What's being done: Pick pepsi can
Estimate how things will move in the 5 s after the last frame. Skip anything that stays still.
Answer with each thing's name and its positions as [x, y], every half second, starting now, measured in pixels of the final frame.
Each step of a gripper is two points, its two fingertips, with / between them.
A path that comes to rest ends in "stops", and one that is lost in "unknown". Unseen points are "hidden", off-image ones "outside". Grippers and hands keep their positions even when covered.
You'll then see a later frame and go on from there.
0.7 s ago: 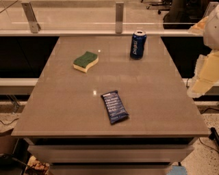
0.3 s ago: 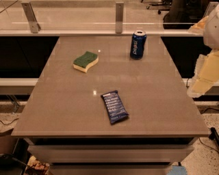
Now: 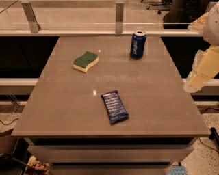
robot gripper: [188, 89]/[189, 28] [182, 79]/[192, 25] [177, 73]/[194, 24] [173, 68]/[195, 23] [168, 64]/[197, 22] [158, 62]/[191, 25] [147, 60]/[182, 29] [140, 57]/[175, 31] [137, 52]/[171, 30] [134, 51]/[166, 30] [130, 50]/[159, 31]

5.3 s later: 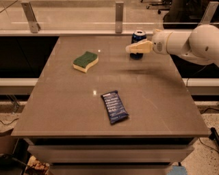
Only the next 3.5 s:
blue pepsi can: [138, 45] [138, 45] [136, 45] [134, 46] [133, 45] [133, 42] [133, 39] [133, 36]
robot gripper: [127, 49]/[154, 31] [124, 48]/[148, 32] [126, 45]/[141, 34] [127, 43]/[135, 35] [127, 43]/[134, 35] [127, 39]/[134, 32] [126, 36]/[134, 28] [126, 34]/[133, 26]

